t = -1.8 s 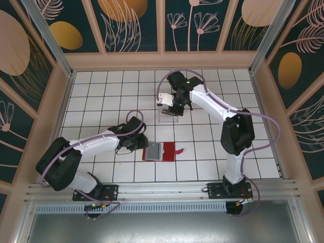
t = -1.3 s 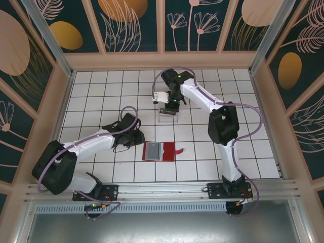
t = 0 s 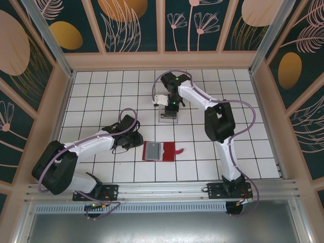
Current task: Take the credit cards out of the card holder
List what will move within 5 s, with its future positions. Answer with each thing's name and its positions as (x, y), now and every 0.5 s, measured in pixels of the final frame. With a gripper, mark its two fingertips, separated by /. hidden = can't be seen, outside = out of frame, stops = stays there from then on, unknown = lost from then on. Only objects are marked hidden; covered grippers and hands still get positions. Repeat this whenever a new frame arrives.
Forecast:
robot's left gripper: (137, 143)/(141, 142) (137, 143)/(141, 141) (137, 141)/(141, 140) (133, 136)/(137, 134) (123, 130)/(126, 128) stops
robot's right gripper: (169, 114)/(170, 110) (168, 106)/(168, 101) (167, 107)/(171, 104) (161, 130)/(165, 130) (148, 145)/(153, 145) (143, 148)/(149, 148) (144, 150)/(151, 150) (149, 150)/(156, 150) (155, 150)/(163, 150) (159, 149)/(167, 148) (162, 148)/(163, 148)

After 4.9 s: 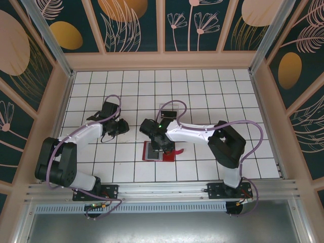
robot's left gripper: (123, 130)/(127, 128) (124, 130)/(127, 129) (129, 132)/(133, 131) (140, 139)/(142, 138) (149, 145)/(151, 144) (150, 148)/(150, 148) stops
robot's right gripper: (162, 149)/(164, 149) (163, 147)/(165, 147) (172, 148)/(178, 147) (163, 142)/(169, 143) (159, 147)/(164, 147) (157, 146)/(161, 147) (157, 149)/(162, 149) (157, 149)/(162, 150) (156, 148)/(160, 149) stops

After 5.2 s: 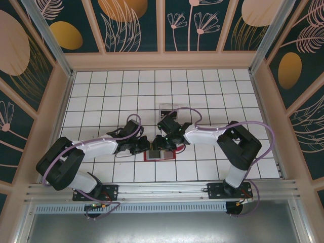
black credit card: (154, 150) (156, 150) (156, 150) (156, 150) (156, 150) (156, 150) (156, 150) (156, 150) (158, 148) (165, 144) (169, 129)
robot's left gripper: (148, 148)/(149, 148) (148, 148)/(149, 147) (147, 148)/(149, 148) (147, 148)/(148, 148) (147, 148)/(148, 148) (147, 148)/(148, 148) (147, 148)/(148, 148) (147, 148)/(148, 148) (147, 148)/(148, 148) (145, 145)/(147, 145) (145, 140)/(147, 140)
robot's right gripper: (155, 149)/(159, 149) (158, 149)/(163, 149) (158, 145)/(163, 146) (159, 149)/(163, 150) (159, 150)/(163, 150) (159, 150)/(163, 150) (160, 150)/(164, 150) (160, 150)/(162, 150) (163, 148)/(163, 148) (168, 144)/(168, 144) (172, 129)/(172, 129)

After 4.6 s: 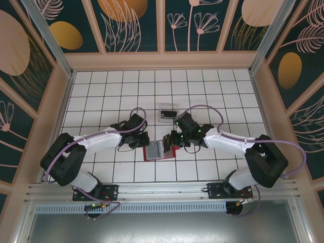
black credit card: (167, 143) (169, 126) (169, 114) stops
robot's right gripper: (170, 142)/(170, 142) (173, 126)/(173, 125) (175, 116)/(175, 116) (173, 109)/(173, 109) (172, 110)/(172, 110) (171, 114)/(171, 114) (169, 114)/(169, 110) (167, 104)/(169, 99) (172, 100)/(177, 97) (175, 110)/(180, 108) (169, 126)/(174, 126)

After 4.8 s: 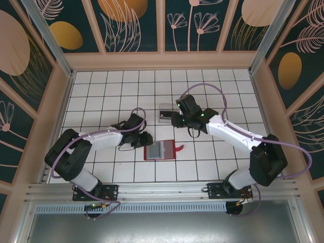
robot's left gripper: (147, 143)/(151, 142) (143, 139)/(147, 138) (133, 140)/(137, 139) (133, 141)/(136, 140) (132, 142)/(136, 140) (132, 142)/(136, 140) (131, 141)/(135, 140) stops
robot's right gripper: (174, 120)/(180, 119) (159, 136)/(165, 137) (146, 147)/(152, 147) (145, 150)/(150, 150) (145, 149)/(151, 150) (146, 149)/(152, 149) (143, 148)/(149, 148) (143, 149)/(149, 149) (146, 149)/(153, 149) (153, 150)/(160, 149) (159, 148)/(167, 147)

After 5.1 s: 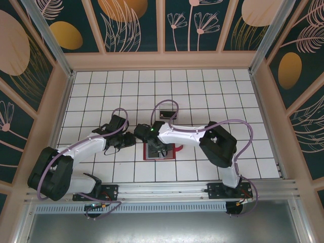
robot's left gripper: (129, 142)/(134, 141) (134, 142)/(138, 141) (145, 146)/(147, 145) (148, 146)/(150, 145) stops
robot's right gripper: (159, 148)/(168, 146) (171, 149)/(180, 147) (162, 145)/(169, 146) (156, 147)/(162, 148) (153, 148)/(159, 150) (153, 148)/(158, 149) (153, 148)/(159, 150) (156, 147)/(162, 149) (159, 149)/(163, 150) (158, 150)/(162, 151) (159, 150)/(160, 150)

